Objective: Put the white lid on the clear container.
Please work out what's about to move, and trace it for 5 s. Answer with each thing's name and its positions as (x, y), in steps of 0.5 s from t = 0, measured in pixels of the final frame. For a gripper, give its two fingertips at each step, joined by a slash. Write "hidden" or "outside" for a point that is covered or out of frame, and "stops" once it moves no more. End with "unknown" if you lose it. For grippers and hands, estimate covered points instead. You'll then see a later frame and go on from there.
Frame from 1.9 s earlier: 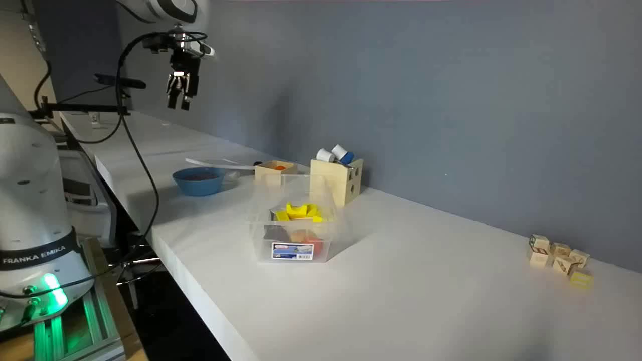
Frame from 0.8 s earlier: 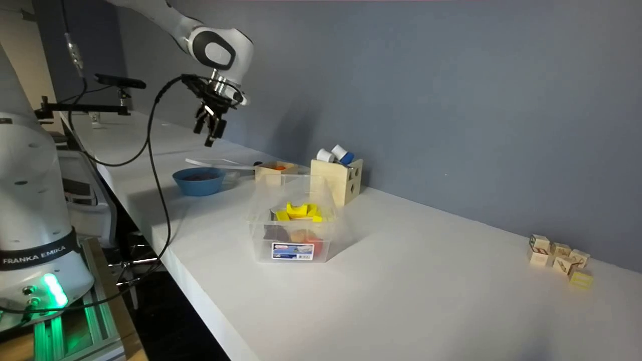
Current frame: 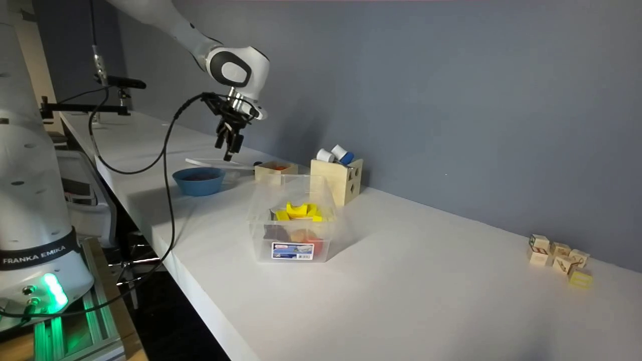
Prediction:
gripper: (226, 160)/(218, 149) (247, 159)/(241, 145) (233, 157)/(228, 140) (231, 161)/(226, 143) (234, 173)/(229, 156) (236, 171)/(233, 161) (238, 162)/(237, 158) (244, 144)/(244, 141) (245, 137)/(244, 134) (240, 148)/(239, 145) (234, 177)/(234, 170)

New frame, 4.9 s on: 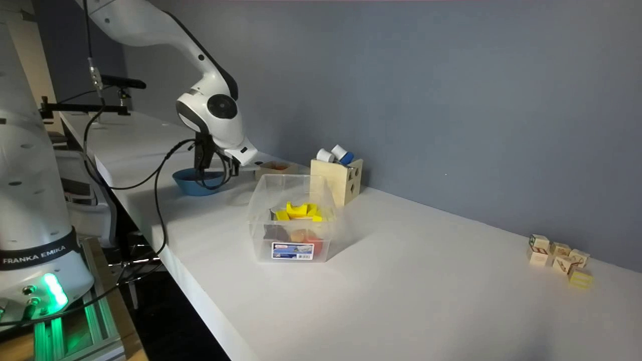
white plastic lid: (232, 168) (234, 171) (233, 171) (230, 178) (229, 183) (233, 184) (241, 175) (240, 168) (238, 163) (237, 150) (235, 132)
shallow wooden tray: (276, 172) (276, 172) (276, 172) (276, 172) (276, 172) (276, 172) (278, 172) (279, 172) (284, 172) (289, 172) (292, 172)
gripper: (235, 174)/(235, 168) (232, 186)/(233, 170) (234, 177)/(237, 157) (226, 178)/(231, 158) (228, 182)/(231, 166) (233, 178)/(234, 172) (238, 159)/(238, 158) (237, 144)/(237, 143) (229, 157)/(230, 155) (231, 145)/(231, 144) (221, 126)/(222, 125)

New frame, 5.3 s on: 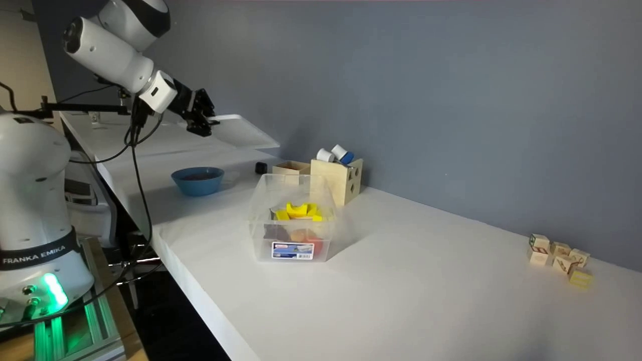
white plastic lid: (235, 132) (234, 158) (239, 166) (244, 161) (254, 154) (262, 153) (265, 158) (267, 161) (272, 160) (276, 155) (279, 149)
wooden box with holes: (336, 183) (336, 183) (336, 183) (336, 183) (336, 183) (336, 183) (336, 183) (337, 183) (342, 183) (346, 184) (350, 184)
gripper: (221, 126)/(222, 125) (228, 152)/(228, 151) (236, 157)/(236, 155) (237, 155)/(237, 154) (243, 142)/(243, 141) (254, 139)/(254, 138) (256, 145)/(257, 144) (258, 150)/(259, 148) (265, 146)/(266, 145) (272, 140)/(272, 138) (274, 135)/(275, 133)

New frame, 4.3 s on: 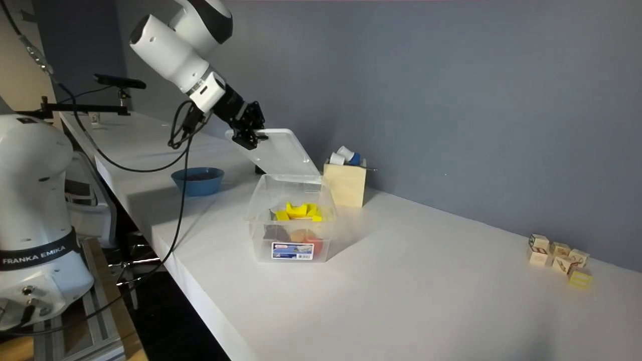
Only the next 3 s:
white plastic lid: (275, 156) (278, 151) (281, 146) (279, 145) (275, 161) (278, 175) (275, 183)
gripper: (269, 142)/(270, 141) (274, 135)/(275, 134) (274, 135)/(275, 133) (268, 136)/(269, 134) (260, 156)/(261, 154) (253, 176)/(260, 161) (233, 186)/(258, 151)

